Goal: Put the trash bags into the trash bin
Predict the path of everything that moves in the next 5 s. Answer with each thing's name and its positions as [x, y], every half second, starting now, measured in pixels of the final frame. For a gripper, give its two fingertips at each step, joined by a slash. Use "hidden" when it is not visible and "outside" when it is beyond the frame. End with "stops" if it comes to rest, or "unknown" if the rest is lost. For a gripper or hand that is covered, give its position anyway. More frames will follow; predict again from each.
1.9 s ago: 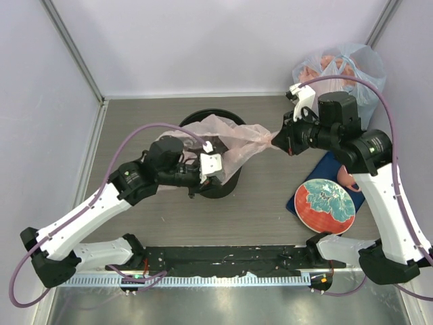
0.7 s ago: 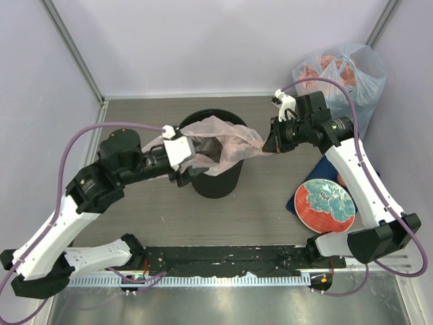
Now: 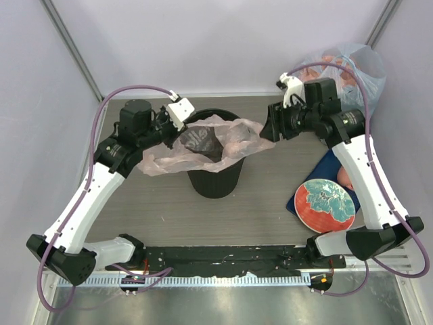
pink translucent trash bag: [206, 146] [210, 143] [214, 140] [214, 135] [213, 135] [212, 137] [214, 136] [214, 136] [213, 136] [211, 138] [211, 143]
robot's left gripper: [188, 126]/[188, 127] [195, 124]/[195, 124] [193, 121]/[193, 121] [188, 110]/[189, 111] [183, 116]/[183, 116] [178, 121]/[181, 122] [157, 100]/[176, 105] [139, 116]/[164, 121] [152, 142]/[165, 140] [159, 154]/[160, 154] [167, 172]/[167, 172]
robot's right gripper: [261, 135]/[273, 130] [246, 124]/[260, 110] [259, 115]/[259, 115] [256, 105]/[256, 105] [253, 113]/[253, 112] [252, 125]/[252, 125] [255, 116]/[267, 112] [268, 113]/[285, 112] [264, 139]/[274, 142] [267, 153]/[267, 154] [262, 160]/[262, 160]

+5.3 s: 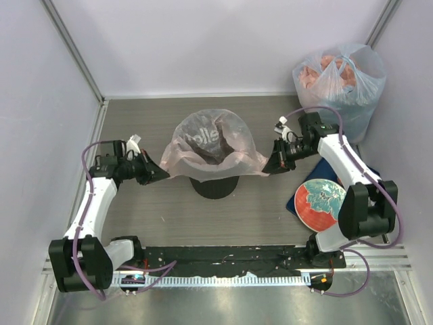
pink translucent trash bag: [212, 148] [210, 151] [208, 154] [208, 153] [207, 153] [207, 153] [208, 154] stops
robot's left gripper: [169, 175]/[169, 175] [167, 177]/[167, 177] [160, 188]/[160, 188] [146, 186]/[157, 177] [138, 157]/[154, 165] [168, 151]/[173, 165] [175, 161]/[175, 161] [173, 163]/[174, 165] [134, 138]/[153, 150] [128, 128]/[149, 129] [122, 132]/[145, 133]
robot's right gripper: [263, 174]/[263, 174] [252, 173]/[252, 173] [258, 181]/[258, 181] [256, 176]/[267, 177] [263, 151]/[273, 143] [246, 151]/[248, 141] [245, 152]/[245, 152] [245, 152]/[246, 152] [266, 138]/[280, 125] [210, 149]/[215, 126] [215, 169]/[217, 157]

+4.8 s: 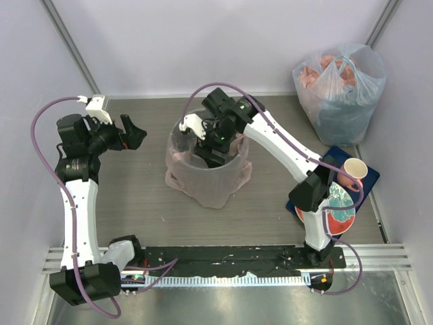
robot's left gripper: [123, 130]/[145, 131] [121, 134]/[144, 136] [122, 135]/[145, 137] [122, 137]/[145, 138] [124, 134]/[146, 137] [126, 128]/[148, 132] [145, 112]/[163, 122] [206, 137]/[212, 149] [197, 167]/[198, 171] [197, 174]/[200, 180] [196, 178]/[201, 194]
robot's right gripper: [211, 167]/[214, 149] [215, 167]/[217, 159] [219, 171]/[220, 166] [220, 173]/[222, 170] [216, 169]/[217, 165] [212, 159]/[214, 155] [200, 127]/[203, 122] [255, 101]/[259, 101] [258, 106]/[262, 105] [247, 113]/[252, 112] [241, 115]/[249, 113]

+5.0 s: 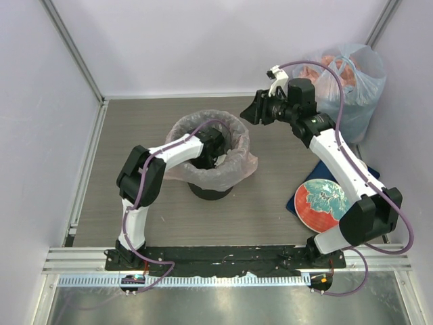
robot's left gripper: [196, 177]/[201, 194] [196, 176]/[201, 194] [196, 176]/[201, 193] [199, 166]/[204, 185] [203, 154]/[210, 175] [205, 123]/[220, 144] [178, 102]/[199, 113] [152, 108]/[173, 112] [143, 122]/[165, 124] [137, 125]/[160, 125] [137, 127]/[160, 128]
robot's right gripper: [241, 115]/[249, 113] [232, 122]/[239, 119] [235, 123]/[236, 123] [236, 122]/[237, 122] [237, 122]/[238, 122] [238, 122]/[238, 122] [230, 124]/[246, 113] [203, 137]/[211, 119] [213, 170]/[217, 156] [218, 184]/[224, 170] [224, 195]/[230, 180]

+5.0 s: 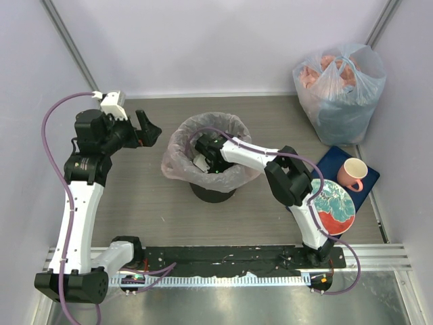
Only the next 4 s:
robot's left gripper: [137, 128]/[160, 129] [138, 131]/[161, 132] [141, 130]/[163, 131] [148, 129]/[167, 130] [159, 139]/[173, 142] [159, 142]/[173, 146] [154, 123]/[174, 128] [149, 102]/[170, 104] [143, 147]/[165, 144]
robot's right gripper: [225, 196]/[231, 181] [225, 195]/[231, 180] [218, 188]/[224, 174] [222, 188]/[226, 179] [219, 178]/[219, 176] [209, 158]/[210, 157] [211, 121]/[220, 111] [273, 97]/[292, 93] [278, 144]/[296, 143]

